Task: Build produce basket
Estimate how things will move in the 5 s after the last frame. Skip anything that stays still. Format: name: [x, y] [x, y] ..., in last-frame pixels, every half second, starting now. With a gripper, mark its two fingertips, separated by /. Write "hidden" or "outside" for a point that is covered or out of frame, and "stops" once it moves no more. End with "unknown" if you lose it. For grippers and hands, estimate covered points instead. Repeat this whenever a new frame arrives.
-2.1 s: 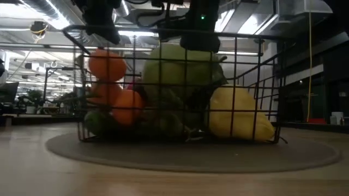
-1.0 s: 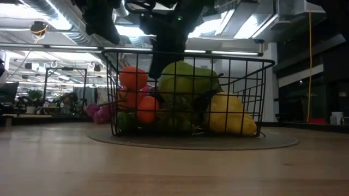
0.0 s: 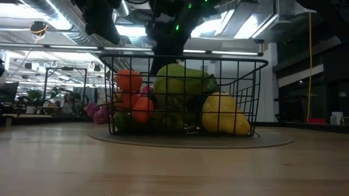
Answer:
string of purple onions: [106, 113] [106, 113] [106, 113] [106, 113] [109, 109] [113, 103] [121, 90] [143, 52] [146, 41] [155, 19] [170, 16]
robot's left gripper: [118, 44]/[119, 42] [114, 58]/[117, 57] [116, 86]/[120, 86] [106, 103]/[112, 103] [100, 114]/[107, 115] [104, 115]/[105, 115] [121, 88]/[122, 88] [135, 39]/[136, 39] [143, 26]/[143, 26] [151, 13]/[152, 13] outside
robot's right gripper: [148, 77]/[153, 78] [190, 43]/[193, 44] [227, 52]/[230, 52] [240, 68]/[242, 70] [251, 75]/[252, 78] [255, 85]/[255, 87] [261, 98]/[260, 99] [258, 97]/[258, 99] [322, 70]/[306, 81] [272, 10]/[266, 19] outside

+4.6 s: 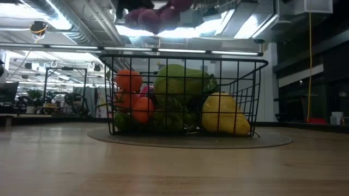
string of purple onions: [157, 15] [173, 17] [185, 12] [190, 8] stops
robot's left gripper: [153, 9]/[153, 8] outside outside stops
robot's right gripper: outside/[257, 5] outside outside/[254, 0] [274, 12]/[274, 19] [279, 16]/[272, 27] [279, 23]/[269, 33] [275, 43]/[266, 51] [274, 58]/[266, 65] [286, 33]/[274, 41] [285, 48]/[274, 55] [284, 48]/[273, 56]

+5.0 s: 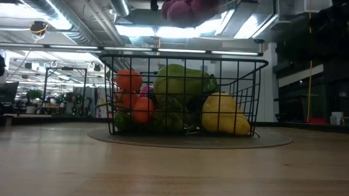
string of purple onions: [190, 8] [190, 7] [191, 5] [192, 2] [194, 10] [195, 25] [197, 40] [199, 44] [194, 56] [189, 68] [189, 69]
robot's left gripper: outside outside outside outside outside [159, 11]/[161, 11] [163, 22]/[164, 21] [164, 17]/[167, 16] [161, 18]/[168, 16] [155, 6]/[164, 2] [164, 2]/outside

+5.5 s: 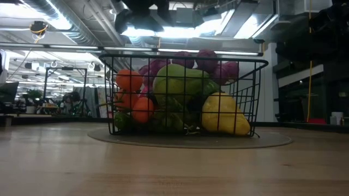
string of purple onions: [189, 69] [189, 69] [189, 69] [189, 69] [188, 69] [187, 69] [187, 69] [187, 69] [186, 64] [185, 60] [185, 57]
robot's left gripper: [165, 28]/[173, 23] [161, 47]/[169, 42] [156, 56]/[165, 50] [156, 58]/[165, 52] [150, 66]/[159, 60] [148, 69]/[155, 65] [151, 69]/[152, 68] [158, 59]/[159, 59] [176, 36]/[176, 36] [174, 21]/[174, 21] [168, 19]/[168, 19]

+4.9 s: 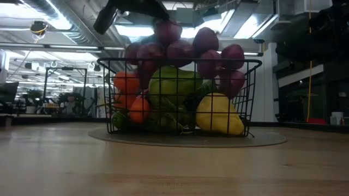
robot's left gripper: [169, 16]/[169, 16] [167, 24]/[169, 22] [169, 20]/[175, 11] [173, 13]/[178, 4] [174, 11]/[180, 2] [179, 4]/outside outside outside outside [98, 16]/[93, 8] [90, 24]/[84, 17]

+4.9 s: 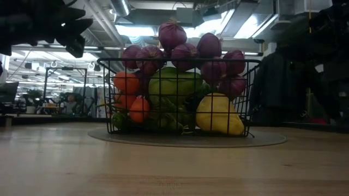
robot's left gripper: [91, 22]/[85, 15] [95, 58]/[91, 53] [82, 89]/[78, 86] [82, 91]/[78, 87] [88, 68]/[84, 64] [88, 56]/[84, 51] [89, 57]/[85, 53] stops

